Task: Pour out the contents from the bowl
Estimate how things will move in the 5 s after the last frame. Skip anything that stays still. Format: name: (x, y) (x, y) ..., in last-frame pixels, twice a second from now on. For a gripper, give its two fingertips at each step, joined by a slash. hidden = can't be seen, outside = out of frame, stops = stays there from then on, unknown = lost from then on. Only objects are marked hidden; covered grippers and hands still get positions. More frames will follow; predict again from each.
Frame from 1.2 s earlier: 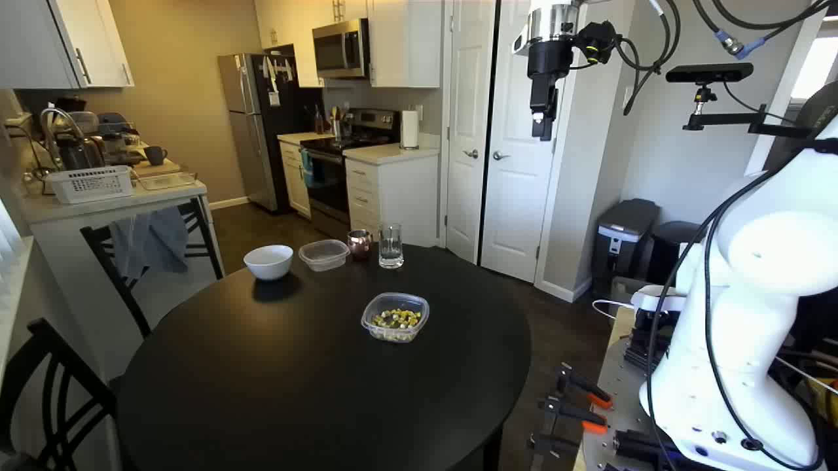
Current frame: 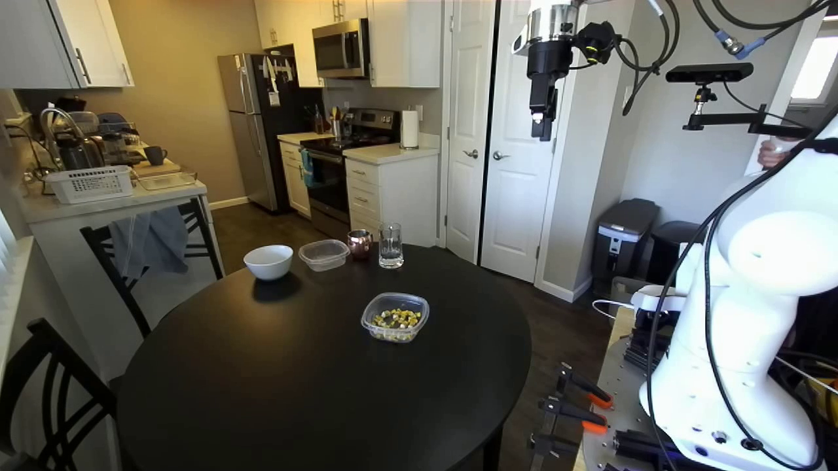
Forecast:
gripper: (545, 141)/(538, 138) (508, 183)/(492, 185) (468, 227)/(442, 234) (454, 242)/(425, 249) (439, 263)/(410, 273) (434, 282)/(407, 297) (436, 286)/(412, 304) (433, 287)/(410, 305) (400, 290)/(383, 316) (396, 308)/(385, 334) (382, 321)/(378, 334)

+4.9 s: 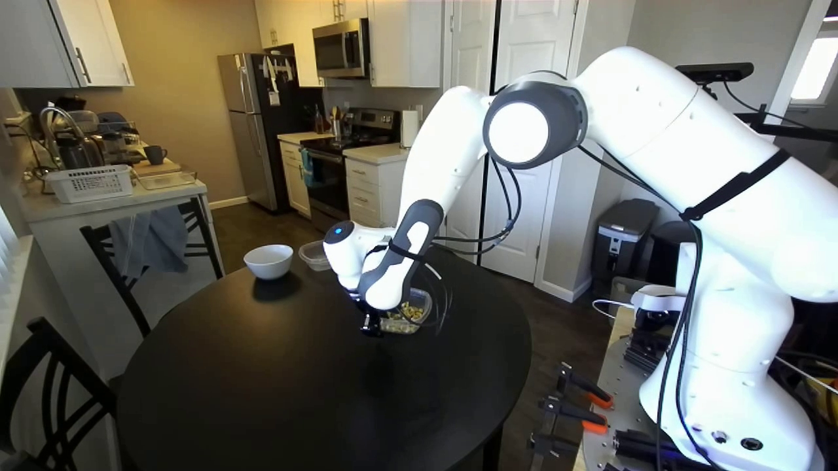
clear plastic bowl: (399, 311) (389, 309) (378, 315) (364, 340) (367, 361) (392, 367) (401, 339) (385, 340) (370, 341) (369, 337) (370, 332)
gold and silver wrapped candies: (399, 318) (391, 317) (380, 323) (365, 350) (370, 370) (395, 381) (404, 356) (386, 357) (370, 364) (373, 363) (380, 362)
gripper: (386, 318)/(380, 336) (379, 325)/(378, 329) (368, 332)/(367, 334) (358, 356)/(358, 359) (364, 369)/(365, 371) (397, 368)/(398, 368) (400, 331)/(400, 330) (385, 329)/(385, 328) (374, 330)/(375, 329) (377, 308)/(378, 306) (378, 304)/(379, 302)

